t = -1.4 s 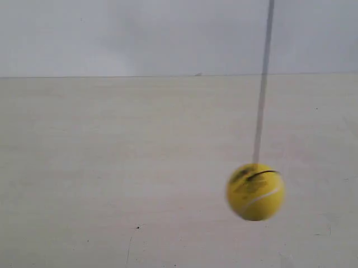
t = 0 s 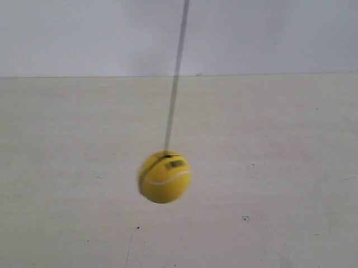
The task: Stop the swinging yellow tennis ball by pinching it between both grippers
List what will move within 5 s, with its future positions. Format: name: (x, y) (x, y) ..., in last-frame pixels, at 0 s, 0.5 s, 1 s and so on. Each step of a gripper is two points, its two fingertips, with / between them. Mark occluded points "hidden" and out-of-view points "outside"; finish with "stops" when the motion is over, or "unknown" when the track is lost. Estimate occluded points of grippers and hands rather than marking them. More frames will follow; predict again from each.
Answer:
yellow tennis ball: (164, 177) (163, 179) (162, 182) (172, 189) (191, 200) (210, 211) (170, 162) (191, 169) (191, 170) (190, 173) (190, 175)
robot's left gripper: outside (46, 111)/(47, 112) (95, 148)/(97, 150) (115, 167)/(116, 169) (135, 180)/(136, 183) (135, 180)/(136, 183) (135, 180)/(136, 183) (161, 173)/(162, 176) (163, 169)/(164, 172) stops
robot's right gripper: outside (305, 116)/(305, 116) (268, 140)/(268, 140) (223, 177)/(223, 177) (213, 184)/(213, 184) (213, 184)/(213, 184) (213, 184)/(213, 184) (213, 182)/(213, 182) stops

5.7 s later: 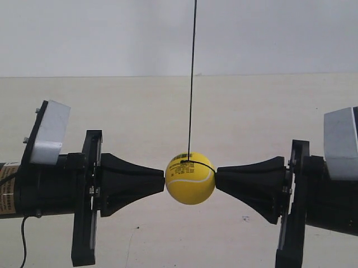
yellow tennis ball: (190, 178) (190, 178) (190, 178) (192, 184) (197, 206) (191, 194) (192, 193) (193, 192) (194, 189) (205, 212) (194, 188)
robot's left gripper: (165, 179)/(165, 182) (165, 179)/(165, 182) (165, 179)/(165, 182) (163, 170)/(164, 173) (121, 153)/(123, 154) (74, 123)/(77, 124) outside outside stops
robot's right gripper: (214, 177)/(214, 177) (214, 178)/(214, 178) (214, 178)/(214, 178) (221, 172)/(221, 172) (271, 166)/(271, 166) (310, 142)/(310, 142) outside outside stops

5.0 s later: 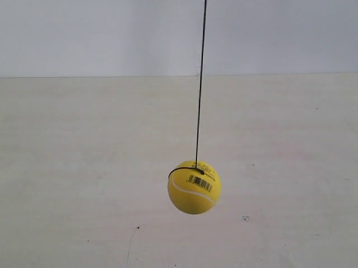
yellow tennis ball: (194, 188) (196, 197) (196, 200) (195, 203) (198, 206) (197, 197) (209, 208) (202, 198) (210, 207) (198, 211) (195, 213)

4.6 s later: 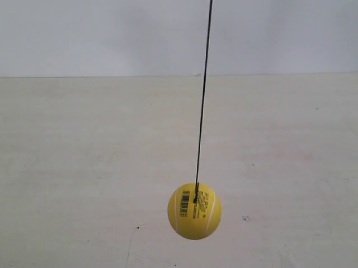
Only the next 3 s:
yellow tennis ball: (195, 212) (195, 214) (196, 216) (207, 226) (199, 223) (205, 220) (205, 218)

